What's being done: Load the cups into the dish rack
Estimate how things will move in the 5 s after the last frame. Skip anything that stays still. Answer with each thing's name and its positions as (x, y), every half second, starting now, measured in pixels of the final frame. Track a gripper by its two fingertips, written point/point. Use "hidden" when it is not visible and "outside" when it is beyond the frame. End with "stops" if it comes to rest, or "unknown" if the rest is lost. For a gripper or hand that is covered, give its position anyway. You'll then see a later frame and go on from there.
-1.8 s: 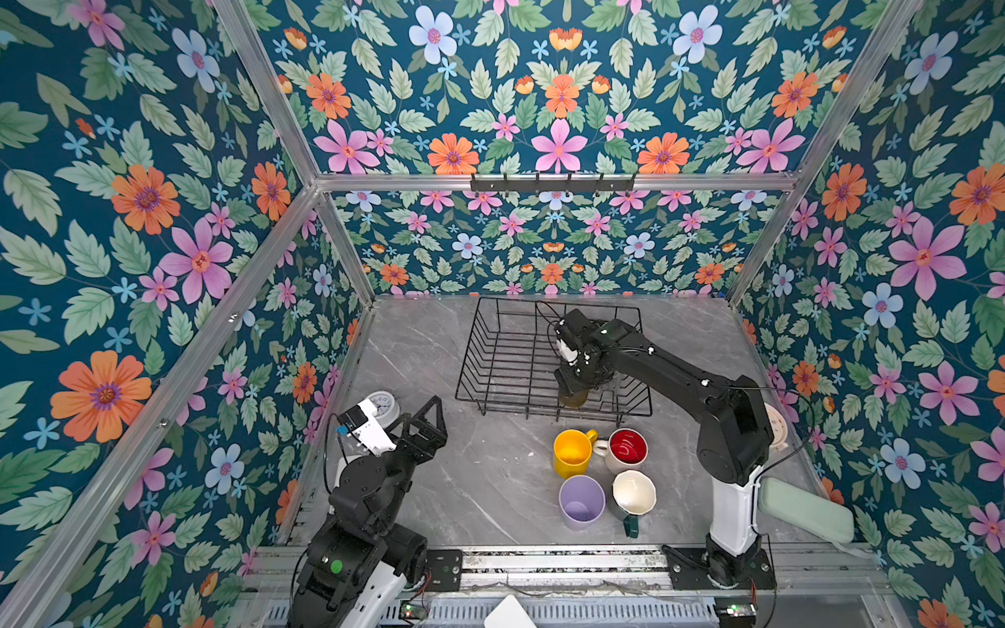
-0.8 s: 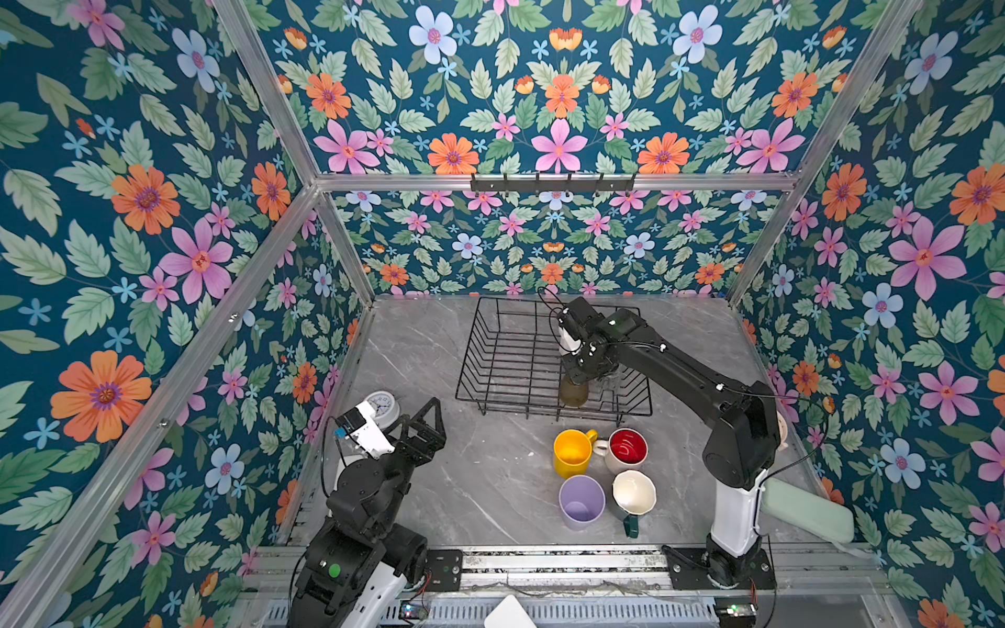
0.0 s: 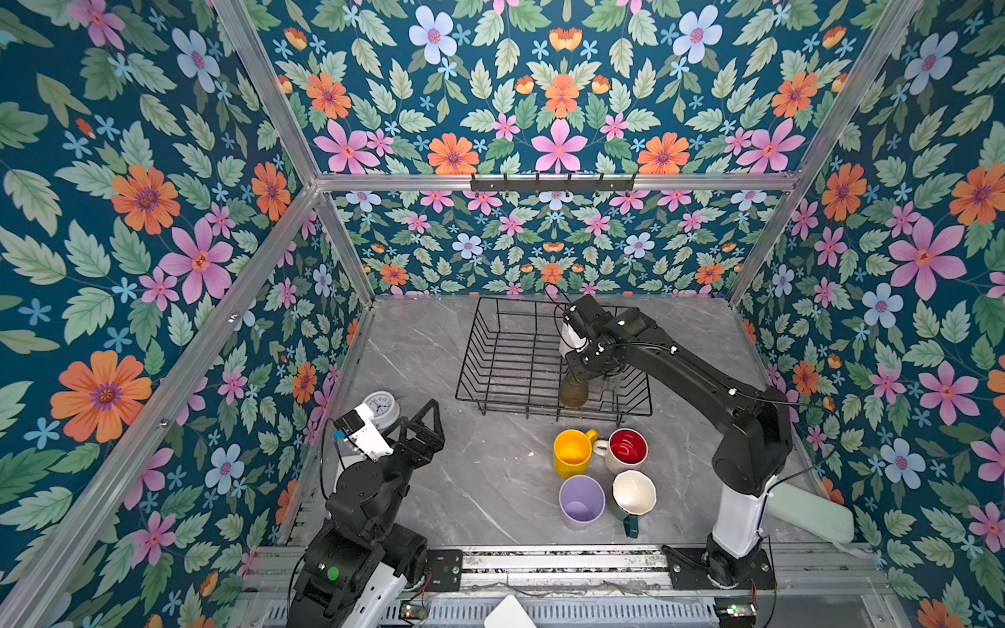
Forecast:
white mug with red interior: (625, 451) (625, 451) (625, 451) (625, 451) (625, 451) (624, 449) (631, 446) (637, 428) (615, 408) (584, 386) (562, 375)
robot's left gripper: (406, 418)/(437, 402) (403, 417)/(435, 401) (404, 412)/(437, 397) (404, 410)/(437, 395) (405, 409)/(438, 395) (405, 409)/(438, 394) (407, 408)/(439, 393) (411, 405)/(443, 391) (436, 389)/(468, 391) (486, 384)/(509, 407) (502, 385)/(520, 414)
robot's right gripper: (575, 373)/(590, 368) (617, 394)/(633, 390) (639, 445)/(656, 443) (635, 449)/(650, 450) (634, 450)/(645, 450) (640, 450)/(643, 450) (650, 447)/(653, 447) (659, 435)/(662, 435) (636, 407)/(639, 408) (592, 389)/(593, 390) (570, 379)/(571, 380)

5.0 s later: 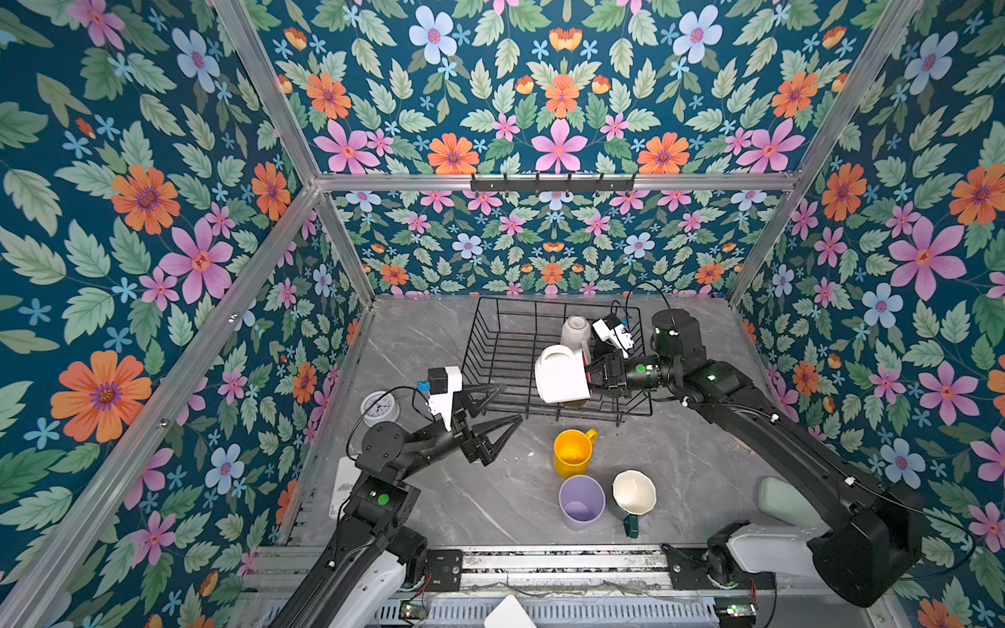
white mug with red interior: (562, 375) (543, 383) (533, 395) (514, 406) (504, 409) (501, 408) (500, 405) (497, 406) (496, 402) (495, 387) (493, 379)
robot's left gripper: (502, 385)/(520, 414) (506, 387)/(522, 418) (508, 388)/(523, 420) (509, 389)/(524, 423) (509, 389)/(523, 423) (512, 391)/(523, 421) (511, 389)/(522, 419) (506, 387)/(518, 419) (504, 384)/(518, 414) (497, 370)/(518, 391) (495, 366)/(517, 384)
robot's right gripper: (570, 379)/(571, 380) (551, 385)/(552, 385) (540, 396)/(540, 396) (521, 409)/(521, 410) (509, 413)/(509, 414) (507, 414)/(507, 415) (506, 412)/(506, 412) (505, 409)/(507, 413) (516, 404)/(518, 409) (599, 366)/(607, 373) (647, 402)/(661, 406)

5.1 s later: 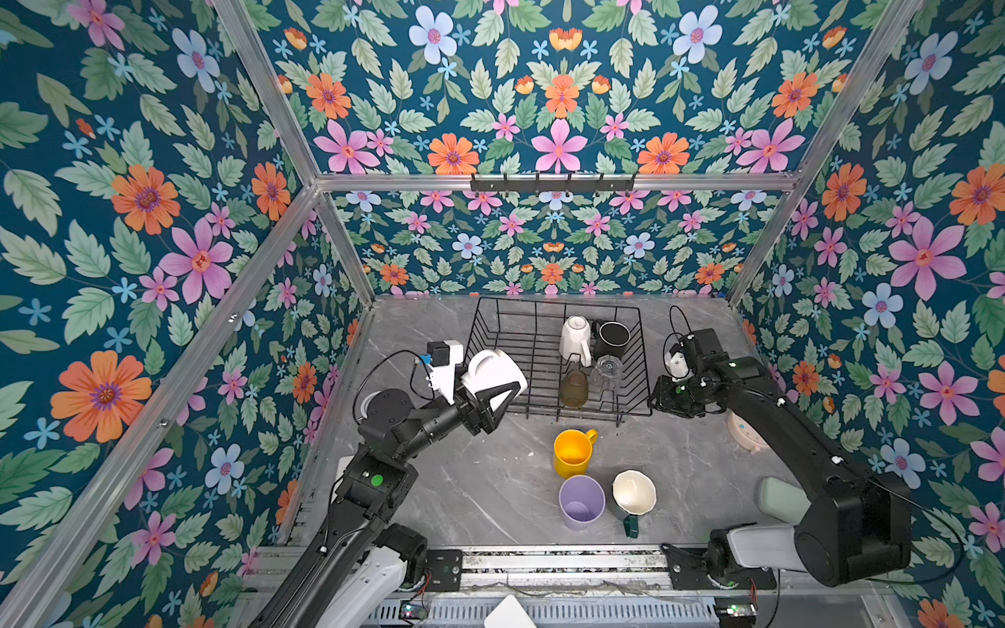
white mug with red interior: (493, 378) (491, 372) (490, 366) (492, 360) (499, 353) stops
robot's left gripper: (494, 365)/(517, 382) (490, 363)/(515, 376) (487, 360)/(514, 370) (485, 360)/(514, 364) (488, 357)/(519, 358) (492, 354)/(523, 354) (492, 355)/(523, 355) (492, 354)/(523, 354) (492, 350)/(524, 351) (495, 351)/(526, 352) (501, 357)/(531, 358)
robot's right gripper: (648, 404)/(662, 408) (646, 402)/(654, 405) (645, 402)/(648, 403) (645, 403)/(647, 403) (646, 407)/(649, 407) (647, 407)/(649, 407) (641, 393)/(654, 395) (642, 387)/(646, 388) (639, 388)/(642, 389) (634, 390)/(637, 390) (630, 391)/(633, 391)

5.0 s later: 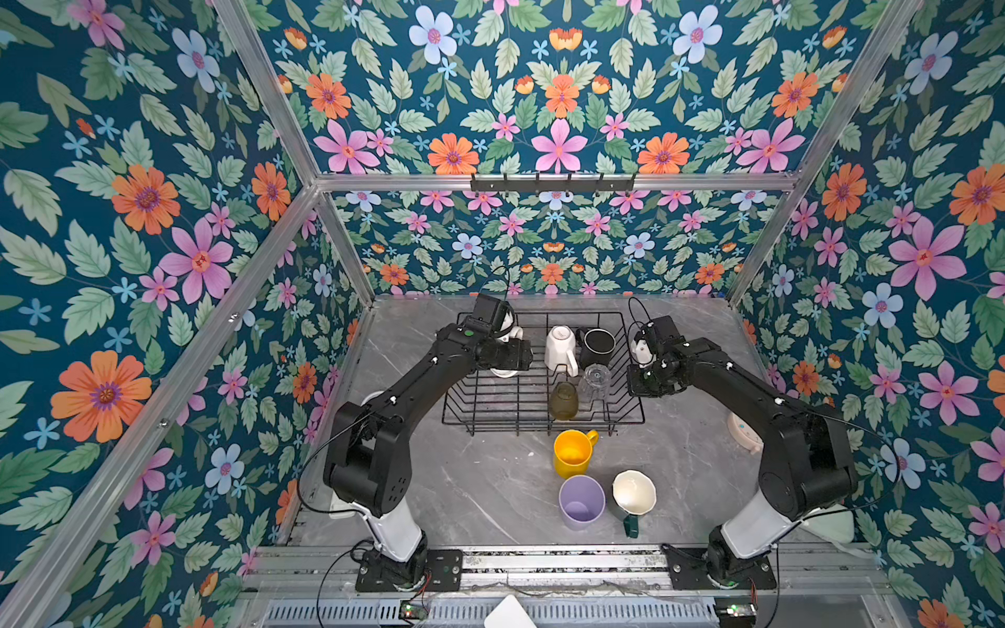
robot's left gripper: (500, 357)/(531, 358) (502, 356)/(532, 357) (506, 352)/(535, 353) (505, 356)/(534, 356) (505, 355)/(534, 356) (506, 352)/(537, 353) (500, 342)/(535, 342) (482, 324)/(521, 322) (448, 323)/(492, 319) (441, 325)/(485, 321) (440, 328)/(484, 323)
robot's right gripper: (630, 391)/(633, 391) (620, 386)/(648, 386) (629, 375)/(660, 377) (634, 378)/(665, 381) (635, 381)/(667, 383) (635, 384)/(667, 386) (640, 393)/(670, 395) (637, 442)/(665, 440) (644, 477)/(667, 475) (640, 482)/(658, 481) (633, 482)/(644, 481)

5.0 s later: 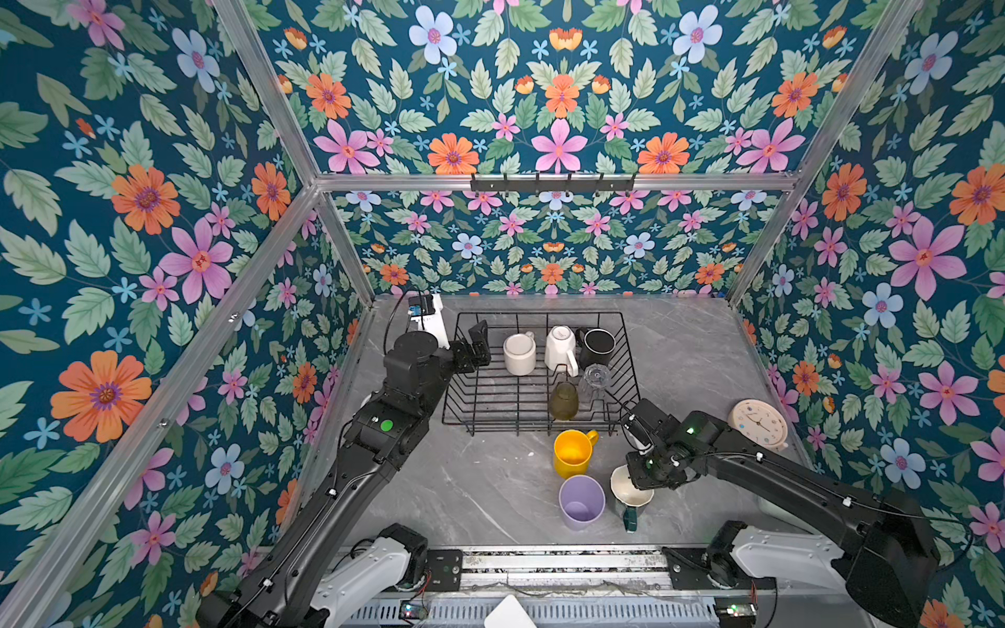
green mug with cream interior: (631, 490) (630, 477) (640, 458) (627, 426) (588, 395) (562, 384) (551, 385) (539, 389) (526, 391) stops
robot's left gripper: (440, 328)/(484, 323) (440, 328)/(484, 324) (443, 334)/(485, 330) (455, 345)/(492, 342) (499, 354)/(522, 364) (521, 367)/(534, 386) (526, 371)/(536, 391) (530, 371)/(536, 394) stops
robot's right gripper: (633, 483)/(644, 481) (643, 477)/(645, 476) (653, 459)/(656, 459) (651, 426)/(654, 426) (601, 387)/(603, 387) (576, 372)/(577, 372) (567, 373)/(567, 372) (551, 378)/(551, 377) (537, 379)/(537, 378) stops

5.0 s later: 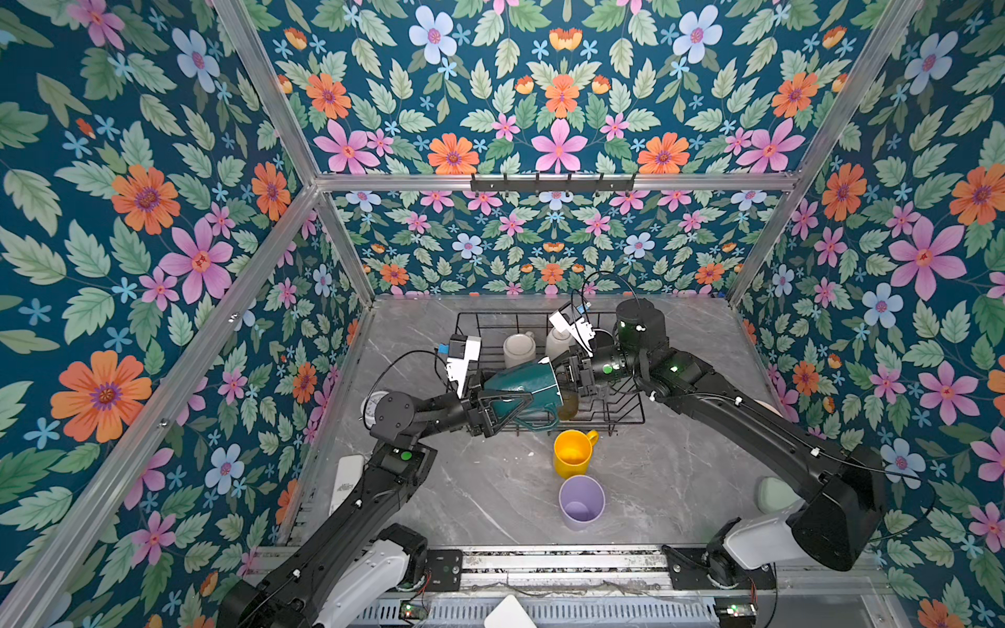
green mug with cream interior: (525, 392) (525, 391) (529, 392) (528, 379) (516, 351) (498, 348) (490, 348) stops
robot's left gripper: (532, 378)/(534, 397) (532, 376)/(534, 395) (532, 376)/(537, 394) (529, 365)/(538, 384) (504, 341)/(530, 350) (478, 340)/(512, 344) (472, 342)/(505, 349) (472, 342)/(502, 352) (468, 346)/(497, 356) stops
robot's right gripper: (530, 380)/(531, 378) (532, 378)/(532, 377) (538, 376)/(539, 372) (558, 368)/(563, 363) (596, 366)/(620, 363) (604, 368)/(633, 366) (605, 373)/(635, 369) stops

